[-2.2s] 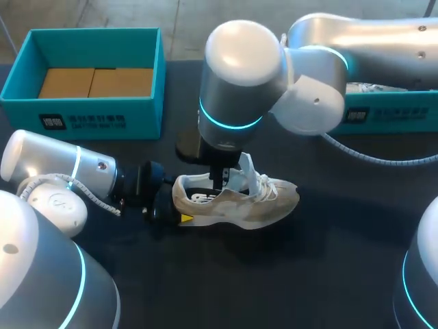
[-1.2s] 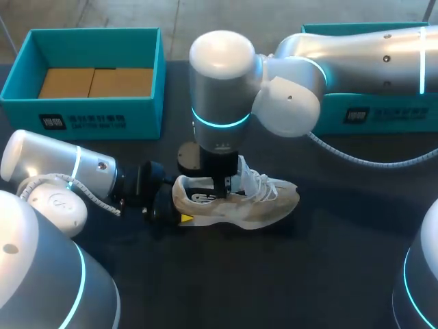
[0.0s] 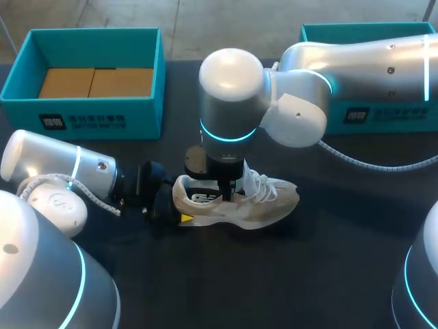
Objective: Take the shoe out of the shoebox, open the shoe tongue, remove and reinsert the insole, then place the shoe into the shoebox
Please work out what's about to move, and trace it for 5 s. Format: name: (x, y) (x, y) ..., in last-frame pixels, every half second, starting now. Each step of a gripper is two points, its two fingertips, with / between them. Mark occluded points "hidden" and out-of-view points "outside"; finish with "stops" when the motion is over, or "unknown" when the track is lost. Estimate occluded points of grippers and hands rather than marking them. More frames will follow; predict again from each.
black insole with white logo: (234, 199) (234, 198) (235, 198) (238, 195) (237, 190) (229, 181) (220, 177) (213, 178) stops
robot's right gripper: (225, 197)/(225, 188) (223, 202)/(222, 191) (223, 202)/(223, 201) (230, 197)/(231, 197) (235, 180)/(235, 180) (223, 168)/(223, 168) (212, 165)/(212, 165) (204, 166)/(204, 166) (201, 168)/(200, 160) (202, 174)/(204, 146) (200, 177)/(202, 155)

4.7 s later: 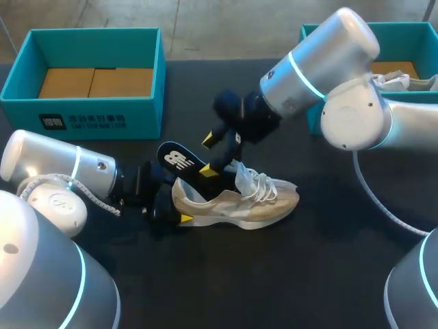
black insole with white logo: (211, 177) (211, 177) (211, 177) (211, 177) (208, 171) (200, 150) (196, 130) (196, 123) (198, 110) (201, 87) (196, 74)
robot's right gripper: (203, 173)/(206, 148) (196, 176)/(199, 157) (194, 178)/(196, 166) (190, 179)/(190, 174) (187, 168)/(187, 168) (179, 140)/(179, 139) (173, 116)/(173, 116) (173, 116)/(173, 115) (178, 96)/(178, 95) (185, 64)/(185, 63) (179, 51)/(178, 51)

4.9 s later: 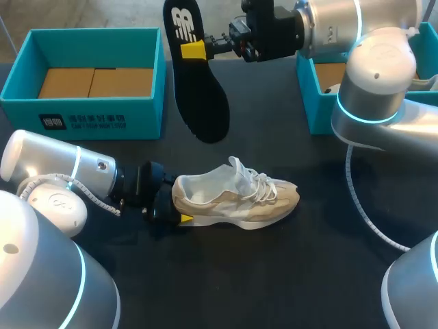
black insole with white logo: (196, 74) (194, 75) (196, 77) (221, 79) (242, 97) (250, 116) (258, 136) (260, 139) (261, 143) stops
robot's right gripper: (181, 51)/(181, 51) (177, 50)/(177, 49) (179, 51)/(179, 50) (204, 49)/(204, 48) (221, 60)/(221, 60) (235, 80)/(235, 80) (240, 97)/(240, 97) (238, 108)/(238, 108) (243, 108)/(242, 108) stops

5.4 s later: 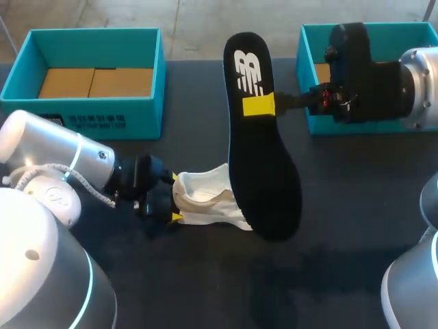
robot's left gripper: (180, 186)/(180, 216) (172, 174)/(171, 204) (164, 165)/(162, 195) (163, 165)/(157, 195) (169, 156)/(164, 187) (170, 159)/(165, 190) (169, 159)/(165, 190) (192, 152)/(188, 182) (215, 152)/(213, 179) (227, 165)/(226, 190) (226, 175)/(224, 193)

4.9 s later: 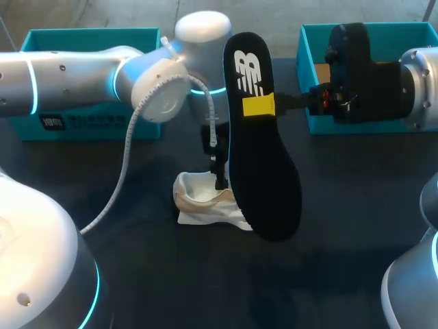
white and beige sneaker: (236, 200) (235, 197) (222, 187) (218, 180) (214, 173) (211, 168) (210, 165) (214, 165) (216, 171) (220, 181) (225, 190)
robot's left gripper: (226, 173)/(224, 193) (226, 182)/(226, 186) (218, 174)/(217, 175) (215, 155)/(214, 156) (215, 155)/(213, 156) (214, 156)/(213, 156) (219, 154)/(217, 154) (227, 155)/(226, 155) (227, 157)/(225, 157) (233, 171)/(232, 170) (233, 179)/(232, 178)

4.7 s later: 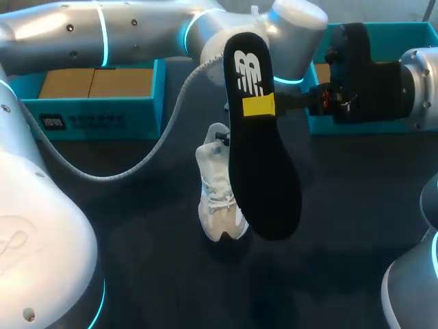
white and beige sneaker: (222, 186) (226, 192) (227, 199) stops
black insole with white logo: (262, 144) (262, 144) (262, 144) (262, 144) (262, 144) (272, 139) (287, 132) (303, 124) (311, 120) (313, 112) (312, 95)
robot's left gripper: (233, 176)/(232, 175) (237, 183)/(235, 182) (247, 191)/(235, 188) (274, 154)/(239, 151) (271, 141)/(233, 142) (279, 131)/(241, 136) (284, 103)/(246, 118) (280, 94)/(248, 119) (277, 94)/(248, 121) (282, 75)/(257, 105) (270, 53)/(255, 88)
robot's right gripper: (243, 109)/(243, 109) (243, 109)/(243, 109) (243, 109)/(243, 109) (243, 109)/(243, 109) (243, 109)/(243, 109) (244, 105)/(244, 105) (286, 74)/(286, 75) (309, 76)/(309, 76) (313, 79)/(312, 80) (326, 65)/(325, 65) (324, 42)/(323, 43)

